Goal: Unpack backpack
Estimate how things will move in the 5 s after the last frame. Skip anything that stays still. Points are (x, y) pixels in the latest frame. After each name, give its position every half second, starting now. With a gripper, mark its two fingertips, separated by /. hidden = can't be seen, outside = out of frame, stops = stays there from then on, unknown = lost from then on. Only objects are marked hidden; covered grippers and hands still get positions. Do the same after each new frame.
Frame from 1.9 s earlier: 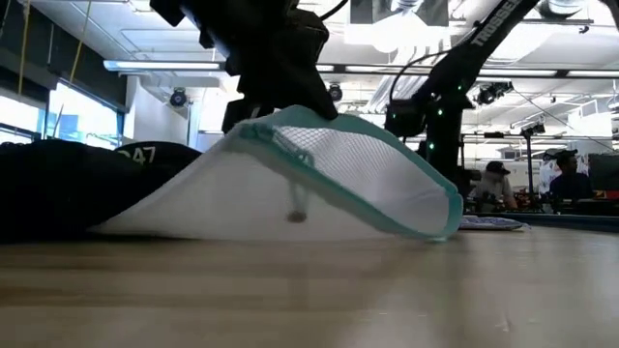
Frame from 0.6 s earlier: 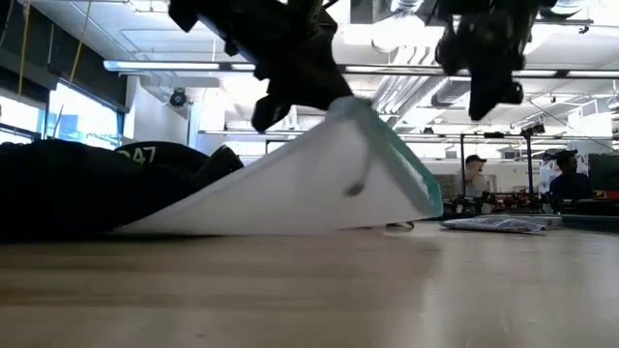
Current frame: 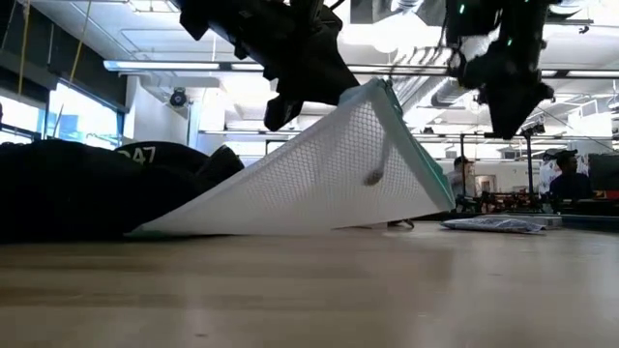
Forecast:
white mesh bag with teal trim: (317, 172) (321, 171) (323, 172) (324, 172) (331, 167) (339, 162) (324, 169) (308, 184) (305, 188) (313, 175) (321, 162)
small white printed box: (527, 221) (527, 221) (527, 221) (527, 221) (512, 169) (497, 116) hidden hidden hidden hidden (407, 233)
robot's left gripper: (364, 103)/(364, 103) (365, 99)/(365, 99) (365, 99)/(365, 99) (365, 100)/(365, 100) (365, 101)/(365, 101) (376, 90)/(376, 90) (376, 90)/(376, 90) (356, 118)/(356, 118) (358, 112)/(358, 112) (329, 63)/(329, 63) (327, 76)/(327, 76)
robot's right gripper: (497, 138)/(505, 140) (498, 192)/(512, 188) (504, 227)/(517, 221) (512, 237)/(525, 233) (486, 175)/(500, 183) (475, 102)/(476, 139) (368, 157)/(402, 192) (395, 89)/(417, 138) (501, 155)/(520, 166) (506, 181)/(522, 189) (514, 240)/(529, 238)

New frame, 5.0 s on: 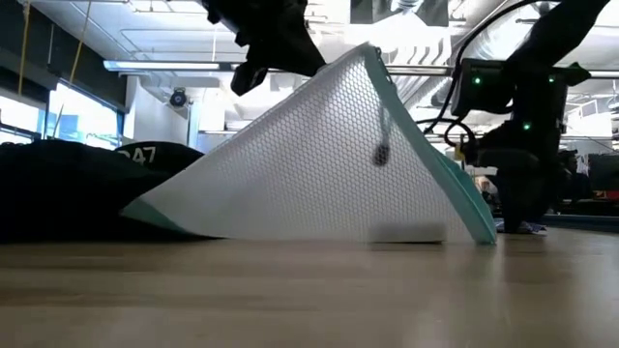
white mesh bag with teal trim: (321, 162) (321, 162) (329, 161) (346, 209) (340, 211) (342, 223) (344, 228) (346, 219) (347, 210) (344, 200) (349, 204)
flat purple packet: (493, 225) (532, 191) (527, 130) hidden hidden hidden hidden hidden (426, 205) hidden (412, 205)
robot's left gripper: (327, 76)/(327, 76) (324, 81)/(324, 81) (361, 70)/(361, 70) (378, 74)/(378, 74) (377, 75)/(377, 75) (342, 108)/(342, 108) (327, 90)/(327, 90) (402, 88)/(407, 81) (417, 81)/(442, 69) (406, 112)/(431, 112) (370, 164)/(396, 165)
robot's right gripper: (514, 240)/(529, 238) (553, 201)/(554, 201) (575, 120)/(575, 121) (394, 160)/(402, 171) (380, 146)/(399, 178) (514, 172)/(484, 180) (445, 206)/(427, 192) (442, 208)/(441, 208) (430, 152)/(430, 152) (420, 143)/(420, 143) (421, 143)/(421, 143)

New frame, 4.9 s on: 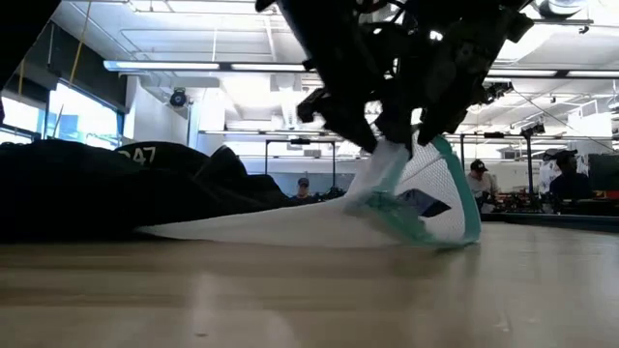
white mesh bag with teal trim: (348, 205) (353, 198) (348, 159) (328, 171) (307, 182) (293, 189) (289, 192) (286, 193) (288, 193) (290, 184) (289, 185)
small white printed box: (397, 232) (395, 230) (379, 233) hidden hidden hidden hidden hidden hidden hidden hidden
small white charger block: hidden hidden hidden hidden hidden (448, 222) (449, 222) (449, 219) (445, 203) (394, 171) hidden
robot's left gripper: (381, 156)/(406, 157) (303, 187)/(331, 190) (310, 126)/(310, 126) (306, 39)/(306, 39) (316, 96)/(316, 96) (323, 159)/(323, 159) (321, 170)/(321, 170) (323, 168)/(323, 168) (323, 169)/(323, 169) (317, 129)/(317, 129) (314, 132)/(314, 132)
robot's right gripper: (421, 143)/(421, 143) (425, 141)/(425, 141) (456, 102)/(456, 102) (431, 37)/(431, 37) (397, 155)/(397, 157) (412, 150)/(418, 168) (434, 204)/(454, 211) (442, 223)/(464, 224) (437, 210)/(447, 213) (388, 162)/(396, 176) (320, 146)/(344, 187)

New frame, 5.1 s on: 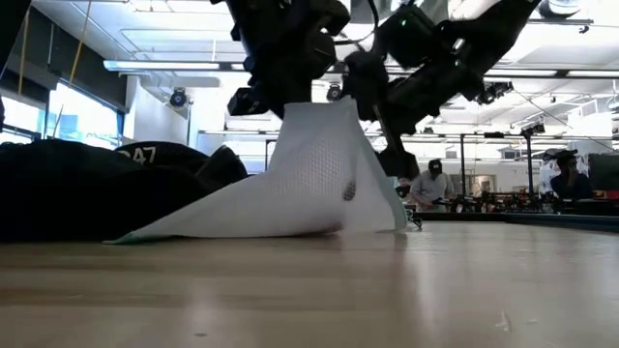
white mesh bag with teal trim: (288, 186) (284, 185) (281, 184) (280, 184) (285, 184) (289, 183) (289, 179) (275, 185) (272, 183) (271, 181) (270, 177)
coiled pale pink cable: hidden hidden hidden hidden hidden (403, 90) (381, 138) hidden hidden hidden hidden
robot's left gripper: (307, 137)/(307, 137) (282, 147)/(282, 147) (263, 150)/(263, 150) (260, 148)/(260, 148) (270, 148)/(270, 148) (304, 143)/(304, 143) (306, 124)/(306, 124) (281, 132)/(281, 132) (277, 133)/(277, 133) (254, 138)/(254, 138) (250, 134)/(250, 134)
robot's right gripper: (319, 134)/(343, 182) (360, 80)/(368, 115) (342, 186)/(354, 194) (345, 236)/(354, 234) (347, 167)/(349, 168) (416, 83)/(414, 89) (318, 140)/(319, 148) (278, 133)/(282, 149) (283, 135)/(286, 151) (305, 131)/(306, 163) (351, 35)/(350, 59)

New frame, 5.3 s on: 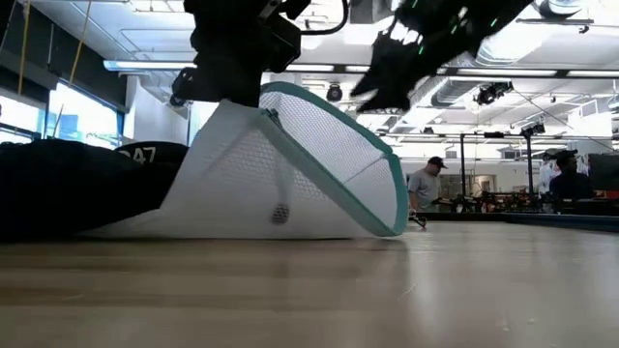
white mesh bag with teal trim: (269, 174) (266, 172) (266, 171) (266, 171) (268, 173) (272, 176) (272, 176) (271, 176) (271, 175) (286, 158) (331, 141)
large white plug adapter: hidden hidden hidden hidden (368, 117) (366, 141) hidden hidden hidden hidden hidden
black power adapter with cord: (402, 218) (402, 218) (402, 218) (421, 217) (432, 216) stops
robot's left gripper: (249, 127)/(249, 127) (245, 123)/(245, 123) (246, 122)/(246, 122) (249, 124)/(249, 124) (257, 127)/(257, 127) (278, 128)/(278, 128) (278, 124)/(278, 124) (278, 124)/(278, 124) (277, 123)/(277, 123) (272, 113)/(272, 113) (285, 61)/(285, 61)
robot's right gripper: (349, 99)/(355, 113) (322, 187)/(329, 190) (324, 222)/(332, 220) (357, 230)/(357, 230) (367, 149)/(367, 149) (428, 134)/(428, 134) (323, 155)/(325, 158) (371, 120)/(356, 135) (385, 137)/(378, 137) (381, 189)/(381, 189) (423, 85)/(423, 85)

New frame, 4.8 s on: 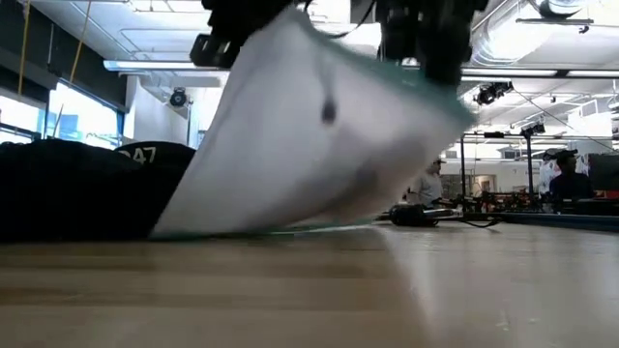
white mesh bag with teal trim: (305, 135) (370, 149) (436, 163) (488, 174) (462, 168) (430, 163) (419, 161) (415, 161) (414, 160) (405, 158) (392, 155)
large white plug adapter: hidden hidden hidden hidden hidden (479, 224) (477, 224) (475, 223) (474, 222) (467, 220) (457, 216)
robot's left gripper: (276, 65)/(276, 65) (322, 91)/(322, 91) (328, 76)/(330, 63) (312, 162)/(314, 161) (301, 197)/(297, 199) (307, 214)/(304, 216) (315, 213)/(312, 214) (300, 214)/(299, 215) (302, 218)/(299, 220) (305, 220)/(305, 220) (324, 221)/(323, 221)
robot's right gripper: (428, 109)/(428, 109) (486, 121)/(486, 121) outside (608, 118)/(608, 118) (544, 113)/(544, 113) (507, 106)/(507, 106) (510, 105)/(510, 105) (506, 103)/(506, 103) (503, 102)/(503, 102) (502, 102)/(502, 102) (494, 96)/(494, 96)

